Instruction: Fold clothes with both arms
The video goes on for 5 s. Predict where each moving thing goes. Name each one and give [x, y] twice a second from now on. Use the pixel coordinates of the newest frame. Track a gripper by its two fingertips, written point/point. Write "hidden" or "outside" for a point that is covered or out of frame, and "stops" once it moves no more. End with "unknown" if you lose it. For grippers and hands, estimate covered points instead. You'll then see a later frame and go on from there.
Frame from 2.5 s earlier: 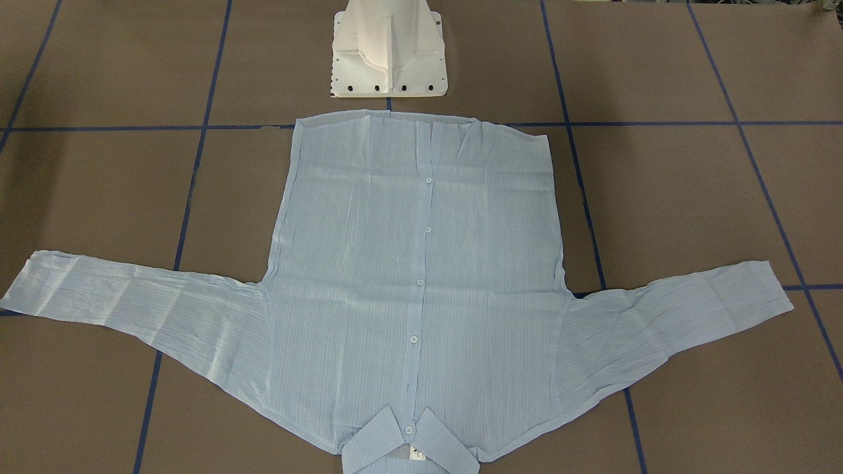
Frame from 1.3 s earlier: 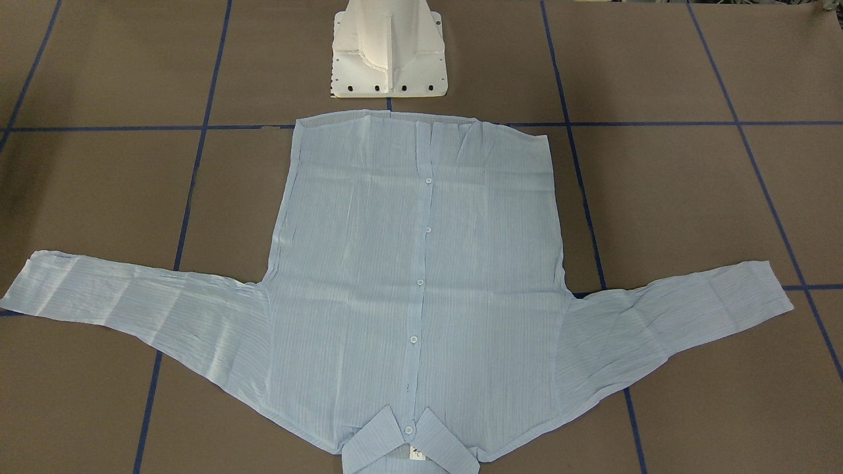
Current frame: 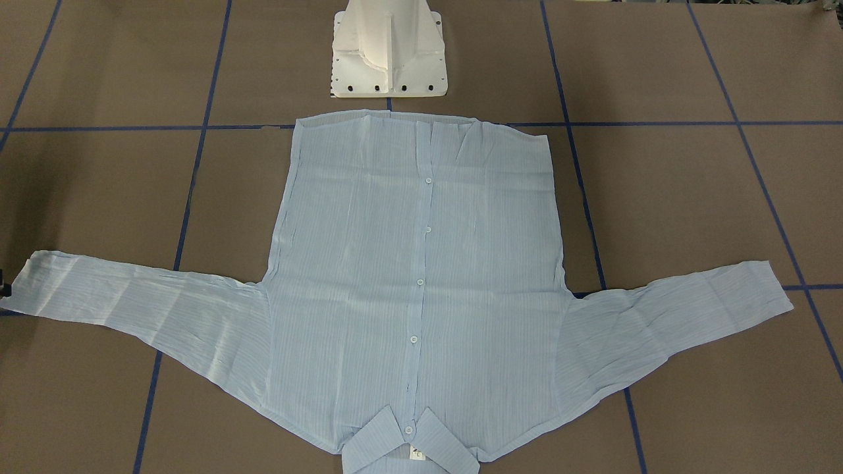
light blue button-up shirt: [411, 294] [411, 294] [411, 294] [411, 294] [415, 293] [420, 293] [426, 292] [432, 292] [439, 292] stops
robot's right gripper: [9, 292]/outside [15, 293]/outside [17, 297]/outside [4, 304]/outside [12, 301]/[12, 301] [31, 293]/[31, 293] [145, 273]/[145, 273] [297, 285]/[297, 285] [439, 307]/[439, 307] [515, 296]/[515, 296] [528, 287]/[527, 287]

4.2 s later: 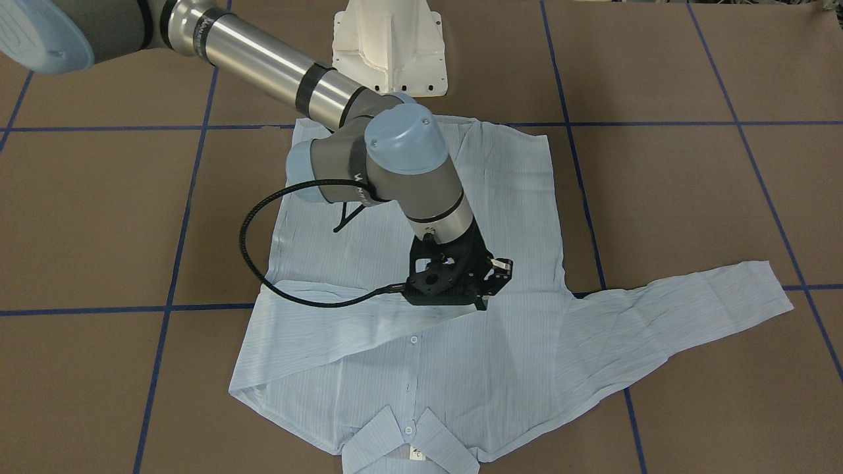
robot's left gripper: outside outside outside outside outside/[811, 276] [830, 300]/[787, 297] [800, 301]/[760, 297] [795, 299]/[761, 297] [787, 298]/[760, 297] [770, 301]/[770, 300] [753, 304]/[753, 304]
robot's right gripper: [478, 306]/[478, 306] [522, 291]/[522, 291] [534, 287]/[527, 287] [557, 280]/[506, 283] [504, 243]/[451, 246] [428, 218]/[380, 222] [394, 208]/[347, 213] [390, 209]/[343, 213] [389, 208]/[343, 212] [389, 207]/[342, 212] [367, 197]/[321, 202]

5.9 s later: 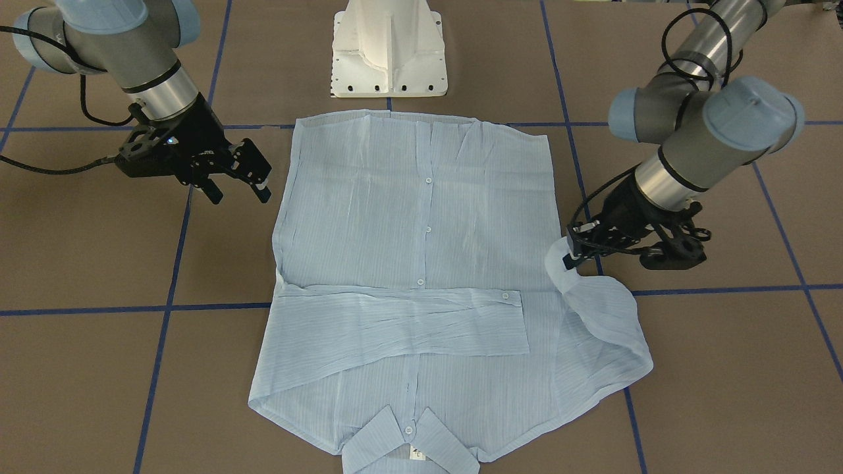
robot's left gripper: [565, 267]/[565, 267] [463, 272]/[463, 272] [397, 301]/[397, 301] [363, 299]/[356, 299] [399, 257]/[354, 252] [479, 199]/[434, 187] [505, 194]/[462, 184] [517, 193]/[475, 183] stops
robot's right gripper: [265, 201]/[221, 202] [221, 204]/[177, 203] [198, 202]/[152, 201] [198, 201]/[153, 200] [253, 185]/[211, 184] [307, 154]/[272, 147] [321, 138]/[288, 125] [323, 134]/[291, 119] [319, 135]/[289, 119] [317, 133]/[291, 119] [310, 132]/[293, 123]

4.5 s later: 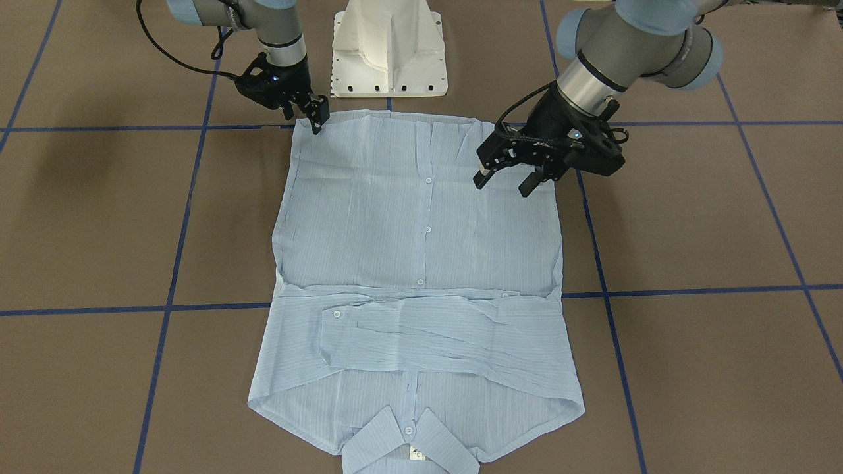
light blue button-up shirt: [416, 290] [416, 290] [416, 290] [416, 289] [413, 288] [412, 287] [412, 287] [412, 287] [409, 282] [403, 272] [401, 269]
robot's left gripper: [519, 195]/[478, 187] [520, 196]/[478, 188] [536, 194]/[496, 188] [547, 153]/[512, 152] [535, 129]/[501, 135] [535, 123]/[503, 132] [536, 128]/[509, 137] [531, 133]/[516, 138] [523, 131]/[523, 131] [511, 99]/[510, 99] [500, 71]/[500, 71]
robot's right gripper: [318, 133]/[290, 119] [310, 132]/[293, 123] [302, 128]/[302, 127] [291, 122]/[291, 122] [279, 117]/[279, 117] [276, 116]/[276, 116] [276, 116]/[276, 116] [276, 116]/[276, 116] [277, 114]/[277, 114] [264, 99]/[264, 99] [255, 88]/[255, 88]

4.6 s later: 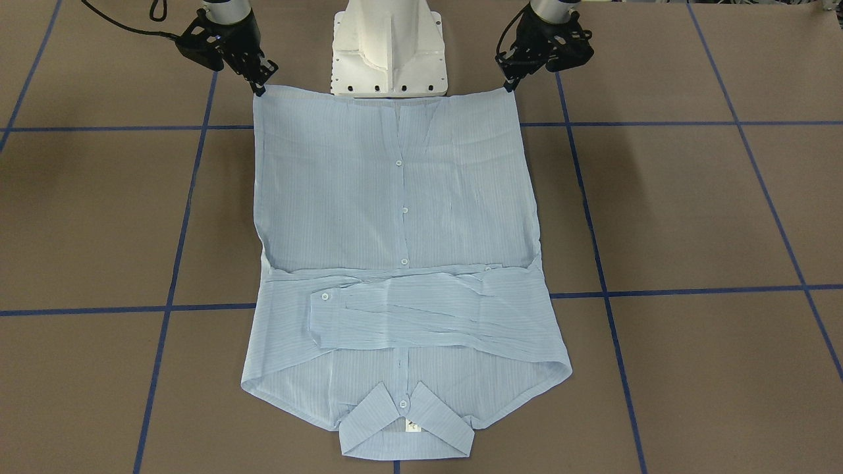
light blue button-up shirt: [402, 270] [401, 268] [400, 267] [400, 276] [401, 296] [401, 315] [402, 323] stops
robot's left gripper: [507, 92]/[507, 92] [500, 71]/[499, 71] [510, 96]/[510, 96] [554, 126]/[554, 126] [564, 191]/[563, 191] [561, 253]/[561, 254] [571, 309]/[571, 310] [576, 350]/[576, 350] [576, 360]/[575, 360] [575, 358]/[568, 362] [576, 346]/[563, 352]
robot's right gripper: [261, 95]/[261, 95] [255, 90]/[255, 90] [248, 109]/[248, 108] [232, 128]/[232, 128] [235, 177]/[235, 177] [241, 247]/[241, 247] [243, 322]/[243, 321] [248, 357]/[247, 356] [240, 365]/[239, 365] [241, 368]/[240, 368] [247, 365]/[222, 343]

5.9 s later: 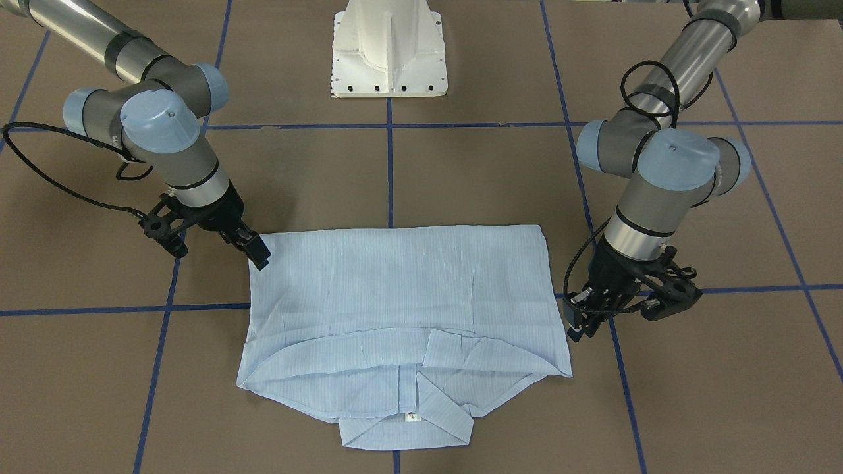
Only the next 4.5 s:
light blue button-up shirt: [402, 327] [402, 327] [402, 327] [402, 327] [383, 304] [357, 268] [344, 232] [337, 210] [334, 199] [331, 188]
robot's left gripper: [586, 335]/[573, 340] [587, 335]/[574, 339] [588, 335]/[575, 339] [590, 334]/[577, 339] [592, 332]/[578, 336] [588, 307]/[574, 310] [589, 285]/[576, 288] [585, 254]/[571, 256] [541, 206]/[522, 210] [503, 182]/[483, 188]
robot's right gripper: [263, 265]/[233, 241] [269, 256]/[239, 233] [265, 253]/[247, 238] [260, 243]/[260, 242] [246, 209]/[246, 209] [235, 151]/[235, 151] [258, 105]/[257, 104] [266, 50]/[264, 50] [275, 52]/[257, 44] [253, 142]/[220, 124]

